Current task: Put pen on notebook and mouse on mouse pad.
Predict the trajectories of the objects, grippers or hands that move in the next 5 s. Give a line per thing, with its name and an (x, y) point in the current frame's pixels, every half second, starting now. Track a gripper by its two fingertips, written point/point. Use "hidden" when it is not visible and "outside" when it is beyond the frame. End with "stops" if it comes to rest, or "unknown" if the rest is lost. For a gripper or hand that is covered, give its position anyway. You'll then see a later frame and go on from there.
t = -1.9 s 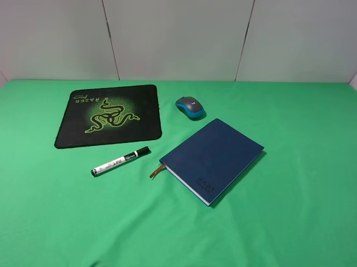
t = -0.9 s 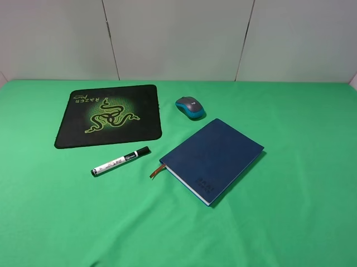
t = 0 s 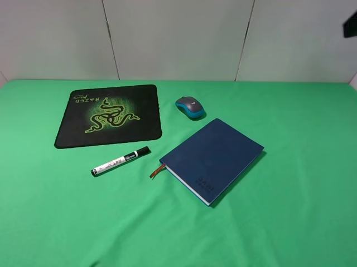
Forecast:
gray and blue computer mouse: (190, 107) (190, 107) (190, 107) (190, 107) (190, 107) (190, 107) (190, 107) (191, 107) (192, 106) (184, 90) (143, 98)
right gripper: outside outside outside (172, 100)/(200, 84) (178, 109)/(204, 95) (183, 113)/(208, 101) (183, 114)/(206, 102) (185, 114)/(203, 103) (186, 114)/(200, 104) (178, 96)/(192, 86) (135, 105)/(150, 94)

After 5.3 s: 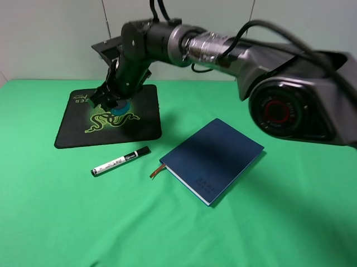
gray and blue computer mouse: (115, 105) (119, 115) stops
right gripper: (107, 111)/(123, 101) (112, 122)/(127, 111) (109, 124)/(136, 107) (110, 116)/(144, 96) (117, 92)/(154, 72) (143, 76)/(184, 53) (222, 95)/(263, 61) (304, 131)/(340, 82) outside outside outside

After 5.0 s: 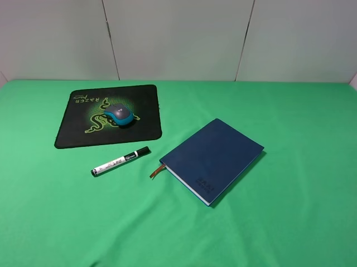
left gripper: outside outside outside outside outside outside outside outside (74, 119)/(109, 142) (87, 139)/(118, 162) (99, 155)/(125, 178)

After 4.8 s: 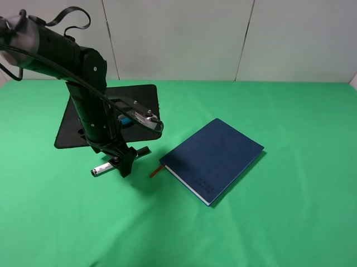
black and white marker pen: (120, 161) (120, 161) (120, 161) (119, 157) (121, 134) (145, 96) (185, 116) (200, 133) (205, 143) (208, 147) (212, 151)
left gripper: (98, 153)/(125, 177) (101, 158)/(124, 179) (109, 163)/(119, 172) (112, 162)/(116, 166) (114, 139)/(118, 143) (138, 103)/(143, 106) (180, 120)/(186, 125) (194, 136)/(200, 141) (199, 146)/(205, 150) (198, 147)/(210, 154) (188, 139)/(224, 158)

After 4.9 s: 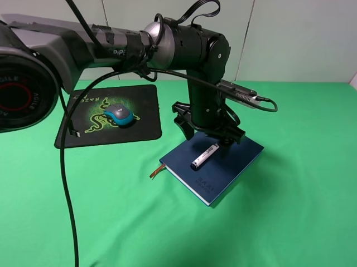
left gripper: (189, 140)/(223, 158) (187, 138)/(227, 158) (183, 128)/(225, 148) (168, 90)/(216, 112) (153, 52)/(207, 76) (51, 68)/(118, 103) outside outside outside outside outside

